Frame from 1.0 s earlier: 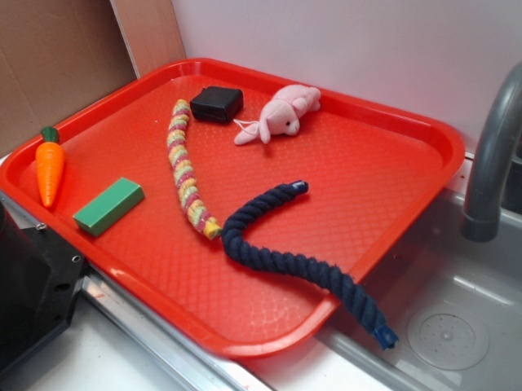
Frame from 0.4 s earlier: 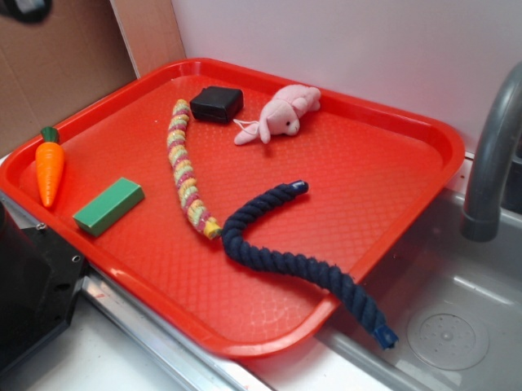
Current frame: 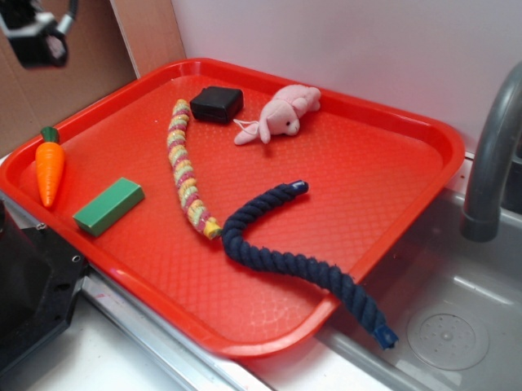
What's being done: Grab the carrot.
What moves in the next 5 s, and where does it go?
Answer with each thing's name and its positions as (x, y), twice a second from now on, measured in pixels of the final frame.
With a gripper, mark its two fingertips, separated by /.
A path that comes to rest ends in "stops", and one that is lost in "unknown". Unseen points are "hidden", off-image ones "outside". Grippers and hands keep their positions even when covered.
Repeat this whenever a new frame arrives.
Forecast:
orange toy carrot: (50, 165) (50, 165) (50, 165) (50, 165) (69, 160) (78, 146) (77, 133) (75, 136) (75, 136) (76, 131) (73, 125)
robot's right gripper: outside/(51, 65) (10, 142)/(67, 127) (10, 140)/(66, 125) (10, 161)/(65, 145) (46, 168)/(103, 160) (57, 174)/(102, 169) (64, 172)/(82, 169) (39, 146)/(62, 142) (39, 138)/(86, 135) (71, 146)/(119, 148) (91, 142)/(125, 144)

